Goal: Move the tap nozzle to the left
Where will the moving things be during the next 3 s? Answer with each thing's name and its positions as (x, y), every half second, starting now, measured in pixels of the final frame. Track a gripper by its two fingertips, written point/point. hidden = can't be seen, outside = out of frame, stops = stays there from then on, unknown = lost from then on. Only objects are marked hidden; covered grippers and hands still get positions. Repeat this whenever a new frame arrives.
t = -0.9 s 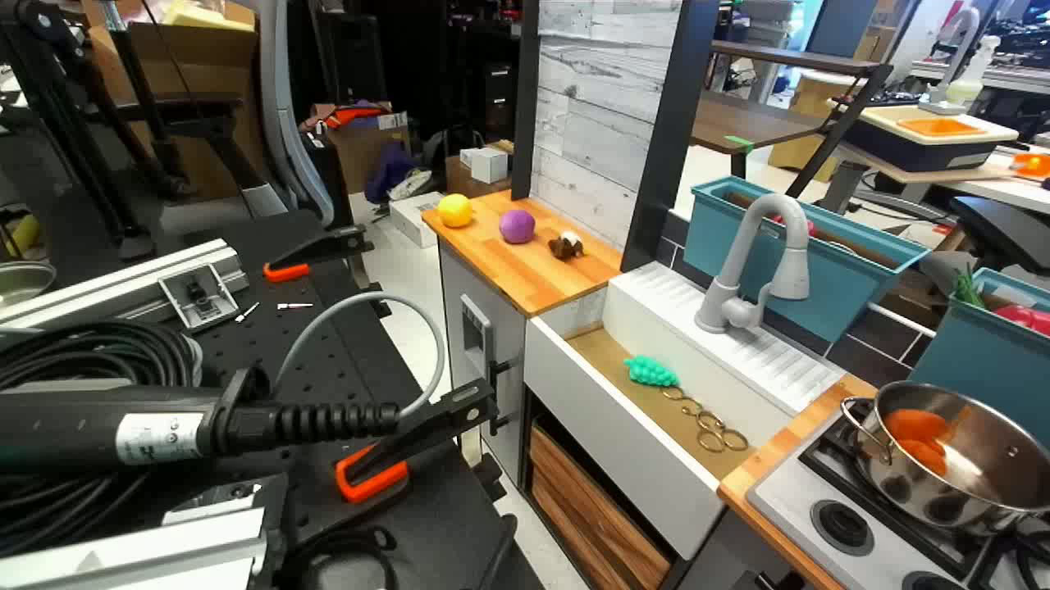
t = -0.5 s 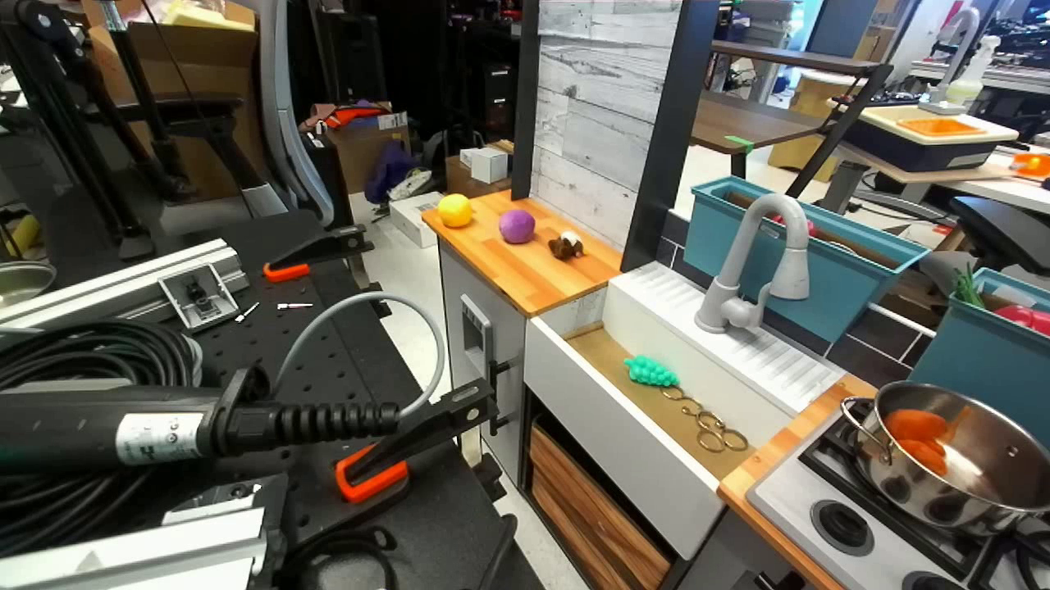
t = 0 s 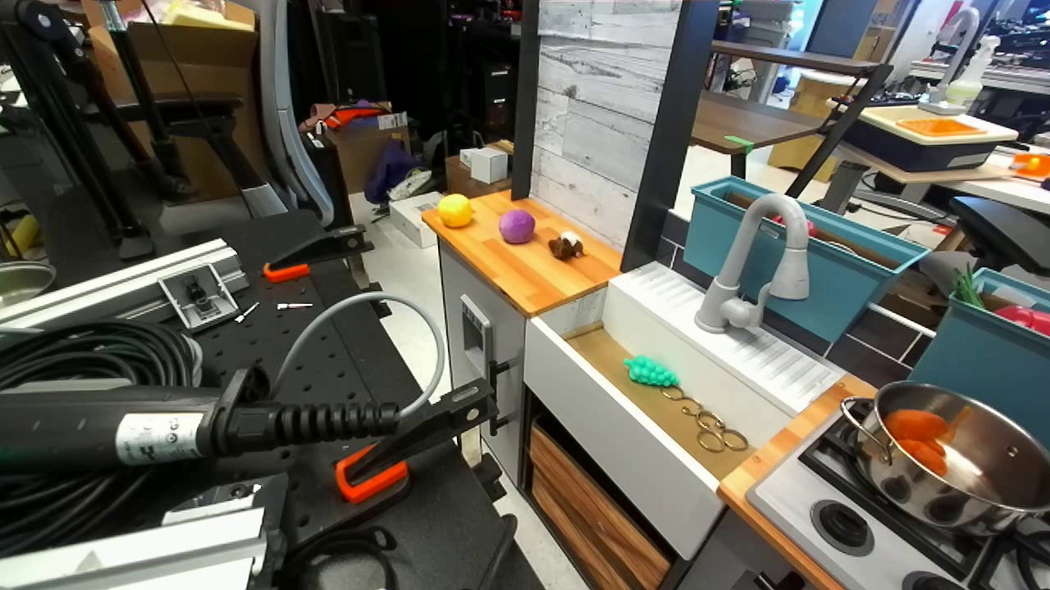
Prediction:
gripper: outside (608, 210)/(550, 170) (813, 362)/(706, 323) (802, 402)/(739, 346) (802, 312)/(759, 257) (822, 302)/(782, 244) (804, 321)/(763, 267)

